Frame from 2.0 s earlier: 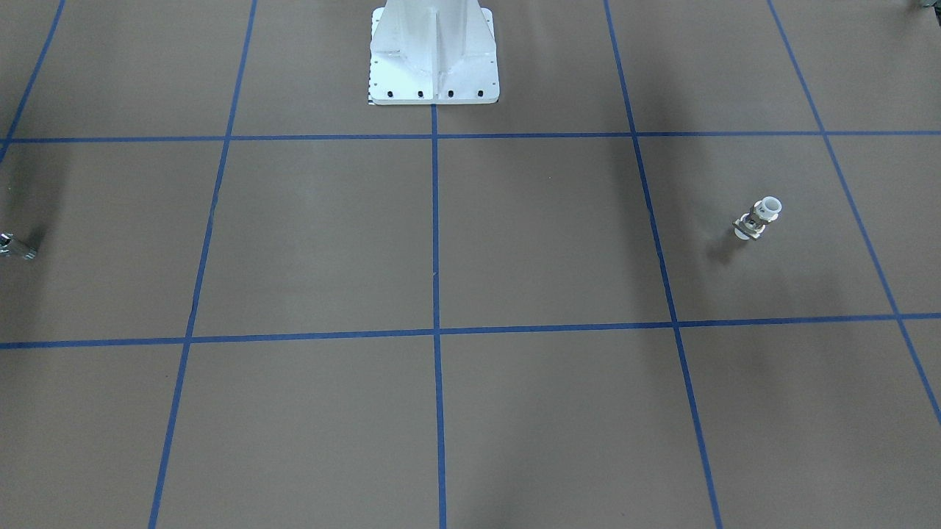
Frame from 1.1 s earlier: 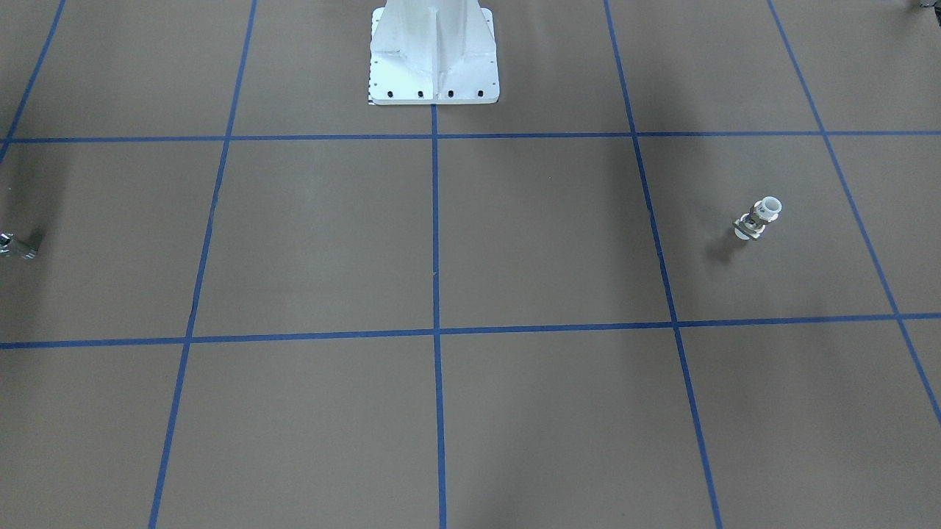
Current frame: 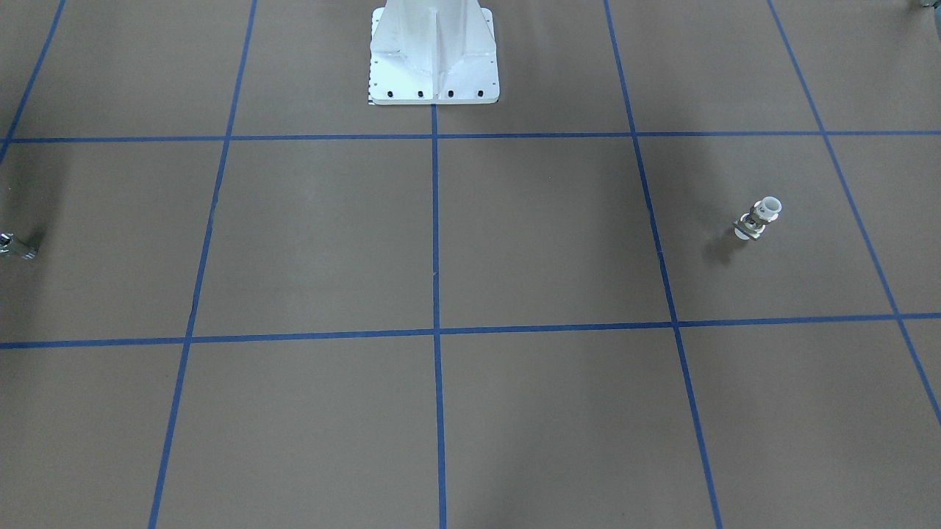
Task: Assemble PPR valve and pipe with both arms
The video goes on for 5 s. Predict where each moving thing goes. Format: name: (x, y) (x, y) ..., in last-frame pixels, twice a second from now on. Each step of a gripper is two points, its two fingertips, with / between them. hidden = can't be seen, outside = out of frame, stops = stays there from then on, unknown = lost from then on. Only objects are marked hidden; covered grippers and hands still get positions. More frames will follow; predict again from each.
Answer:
white PPR valve: (757, 219) (757, 219) (757, 219) (757, 219) (757, 219) (756, 219) (755, 219) (745, 220) (697, 226) (600, 227) (492, 227)
robot's left gripper: outside (876, 226)/(820, 202) (823, 234)/(769, 218) (806, 228)/(754, 216) (795, 222)/(745, 209) (784, 221)/(740, 209) (778, 221)/(737, 209) (764, 219)/(741, 212) (730, 223)/(705, 217) (620, 225)/(594, 222) (479, 224)/(454, 224)

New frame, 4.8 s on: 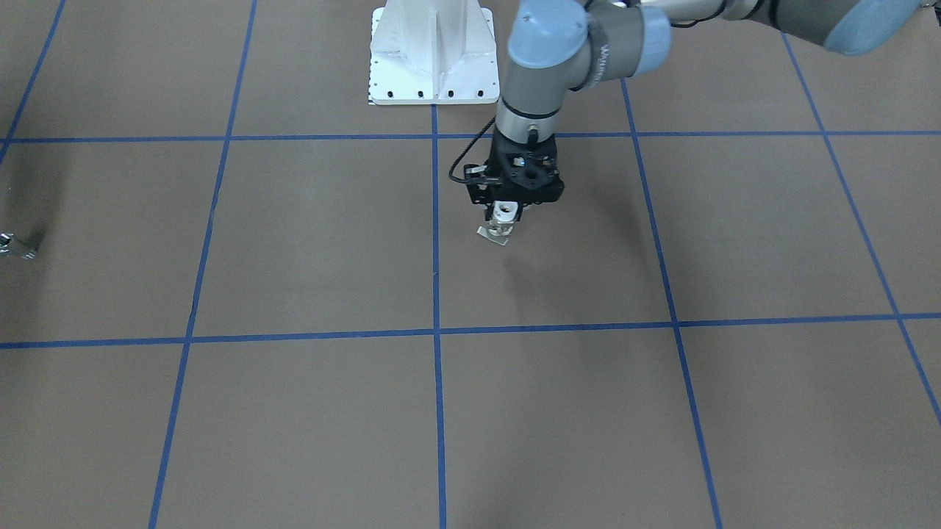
white PPR valve: (500, 223) (476, 234) (451, 244) (431, 253) stops
robot's left gripper: (520, 219)/(495, 219) (439, 236)/(414, 238) (444, 245)/(419, 247) (451, 248)/(417, 249) (459, 243)/(406, 242) (520, 225)/(463, 217) (715, 226)/(653, 208) (940, 227)/(870, 207) outside/(937, 207) outside/(939, 202) outside/(939, 200)
robot's right gripper: outside outside outside outside outside outside outside outside outside outside (19, 236)/outside

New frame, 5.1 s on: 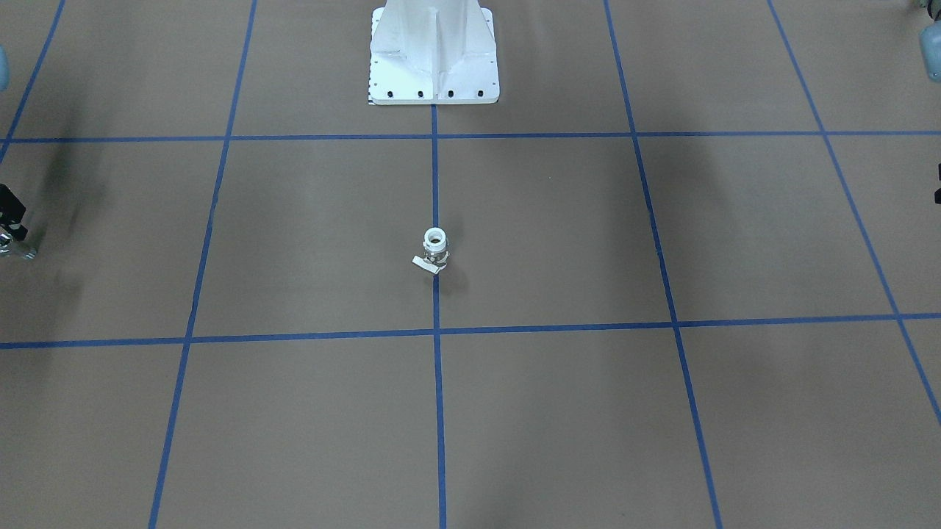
small chrome pipe fitting: (15, 247) (15, 247) (15, 247) (16, 248) (23, 251) (39, 261) (104, 260) (201, 253) (295, 245) (342, 235) (390, 224)
robot's left gripper: outside/(940, 200) outside/(939, 200) outside/(938, 200) outside/(938, 200) outside/(938, 201) outside/(940, 191) outside outside outside outside outside
robot's right gripper: (23, 237)/outside (27, 240)/outside (27, 241)/outside (23, 242)/outside (28, 246)/(10, 247) (41, 259)/(23, 260) (78, 263)/(58, 264) (186, 262)/(167, 261) (309, 240)/(291, 235) (408, 229)/(393, 221) (433, 223)/(419, 215)

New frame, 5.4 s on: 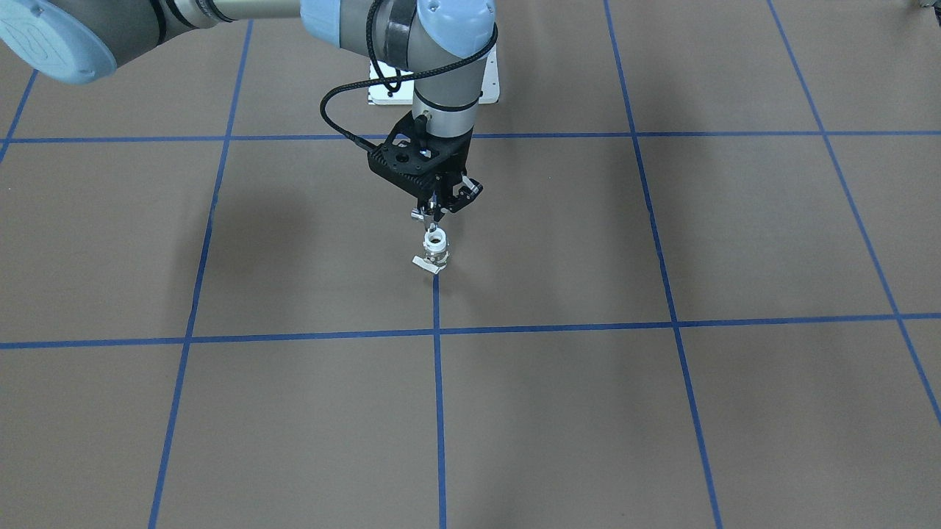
robot's right gripper: (437, 218)/(423, 210) (438, 224)/(424, 215) (442, 227)/(427, 220) (442, 227)/(428, 220) (444, 228)/(425, 218) (461, 230)/(411, 206) (430, 248)/(373, 224) (270, 290)/(201, 269) (29, 313)/outside outside outside

